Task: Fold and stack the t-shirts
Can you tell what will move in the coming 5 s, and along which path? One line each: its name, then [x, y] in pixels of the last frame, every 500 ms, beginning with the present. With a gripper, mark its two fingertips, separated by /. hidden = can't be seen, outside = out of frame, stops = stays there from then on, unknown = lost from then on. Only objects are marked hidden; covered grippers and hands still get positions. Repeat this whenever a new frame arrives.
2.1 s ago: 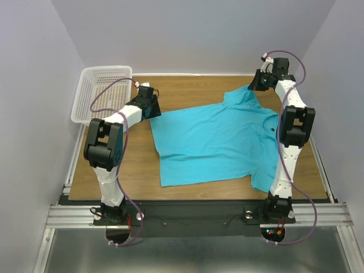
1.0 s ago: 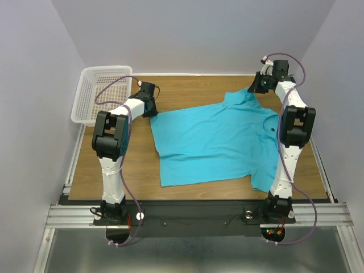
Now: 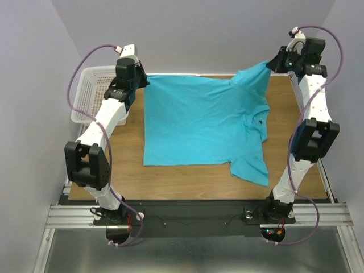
turquoise t-shirt: [208, 120] [225, 73] [228, 66] [236, 107] [214, 141] [201, 140] [199, 137] stops
left gripper: [147, 84]/[150, 83] [125, 57]/[126, 55] [94, 47]/[95, 45] [97, 64]/[97, 63] [140, 96]/[141, 94] [153, 94]/[154, 93] [154, 89]/[156, 88] stops
right gripper: [266, 65]/[267, 67] [310, 24]/[311, 26] outside outside [241, 94]/[242, 96] [243, 84]/[244, 86] [243, 80]/[245, 81] [242, 83]/[243, 85] [242, 85]/[243, 86] [250, 87]/[251, 88] [256, 94]/[257, 96]

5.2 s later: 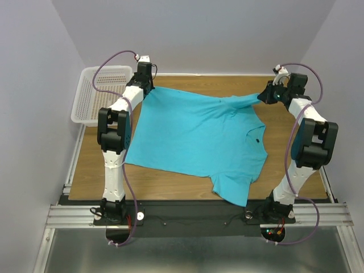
left gripper: [152, 90]/[154, 89] [151, 91]/[153, 90] [151, 93]/[152, 92] [150, 94]/[152, 93] [149, 97]/[151, 96] [148, 99]/[150, 98] [148, 101]/[150, 100] [148, 101]/[150, 100] [150, 96]/[152, 95] [151, 98]/[152, 97] [150, 100]/[152, 99]
right gripper: [257, 97]/[258, 98] [257, 101]/[258, 103] [256, 102]/[257, 104] [257, 104]/[258, 106] [257, 106]/[258, 108] [257, 108]/[259, 110] [258, 110]/[259, 111] [257, 111]/[258, 113] stops

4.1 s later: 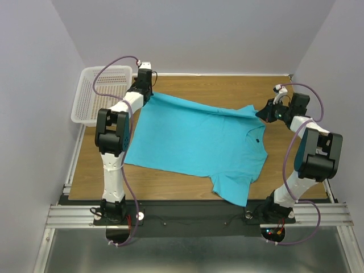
left gripper: [151, 96]/[152, 94] [151, 98]/[152, 97] [150, 101]/[152, 100] [150, 103]/[152, 102] [148, 104]/[151, 103] [144, 103]/[152, 101] [146, 104]/[155, 102] [148, 106]/[157, 104] [148, 113]/[156, 112] [146, 112]/[155, 111] [148, 108]/[158, 106]
right gripper: [255, 114]/[257, 115] [256, 114]/[257, 116] [256, 114]/[257, 116] [256, 115]/[257, 117] [255, 117]/[257, 119] [255, 119]/[257, 121] [256, 122]/[257, 124] [256, 125]/[258, 127] stops

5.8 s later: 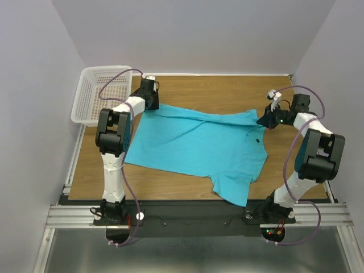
left gripper: [150, 110]/[159, 109] [150, 108]/[159, 107] [150, 107]/[159, 106] [150, 107]/[158, 106] [149, 106]/[158, 105] [149, 106]/[158, 105] [149, 106]/[157, 105] [148, 106]/[157, 105] [148, 106]/[157, 105] [147, 103]/[156, 101] [145, 98]/[155, 95]
right gripper: [257, 121]/[258, 123] [254, 119]/[256, 121] [252, 119]/[253, 121] [247, 122]/[249, 124] [244, 125]/[245, 126] [241, 129]/[242, 130] [241, 133]/[242, 135] [239, 135]/[240, 137] [238, 138]/[239, 139] [239, 139]/[245, 142] [241, 139]/[253, 144]

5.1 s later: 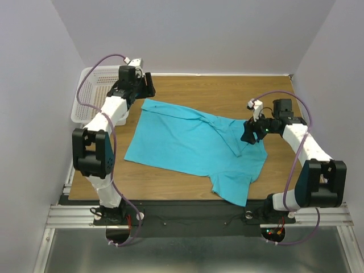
left gripper: [144, 98]/[155, 94] [144, 113]/[151, 104] [143, 126]/[149, 112] [143, 128]/[149, 113] [145, 129]/[151, 115] [147, 126]/[154, 117] [145, 113]/[155, 108] [146, 112]/[155, 110] [146, 110]/[155, 108] [145, 109]/[154, 106] [146, 102]/[156, 99]
right gripper: [241, 139]/[254, 144] [232, 134]/[243, 135] [225, 130]/[233, 129] [224, 131]/[226, 132] [216, 138]/[219, 139] [217, 140]/[220, 141] [218, 140]/[220, 141] [219, 140]/[222, 141] [223, 142]/[229, 142] [230, 140]/[240, 140] [258, 121]/[267, 123]

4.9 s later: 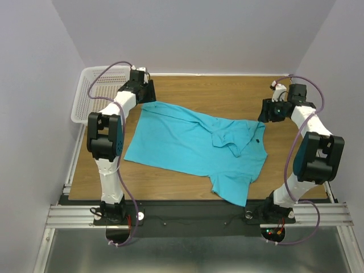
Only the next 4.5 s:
turquoise t-shirt: [199, 145] [199, 145] [199, 145] [199, 145] [199, 145] [201, 144] [204, 142] [208, 140] [212, 138] [213, 138]
right gripper: [258, 120]/[267, 122] [255, 126]/[263, 128] [255, 125]/[262, 127] [254, 124]/[260, 126] [254, 124]/[259, 126] [259, 122]/[261, 123] [262, 117]/[264, 119] [263, 113]/[265, 115] [264, 108]/[266, 110] [264, 108]/[266, 110]

